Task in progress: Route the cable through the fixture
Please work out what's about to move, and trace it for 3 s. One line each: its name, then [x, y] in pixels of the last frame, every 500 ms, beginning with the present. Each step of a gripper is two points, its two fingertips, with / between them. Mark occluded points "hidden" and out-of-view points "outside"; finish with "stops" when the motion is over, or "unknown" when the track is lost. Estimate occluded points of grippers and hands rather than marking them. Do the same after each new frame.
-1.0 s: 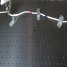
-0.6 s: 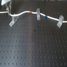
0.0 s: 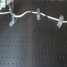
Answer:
robot gripper: [11, 15]/[13, 14] [12, 15]/[13, 14] [11, 15]/[12, 15] [11, 16]/[12, 15] [11, 16]/[12, 15] [11, 17]/[12, 16] [11, 17]/[12, 16]

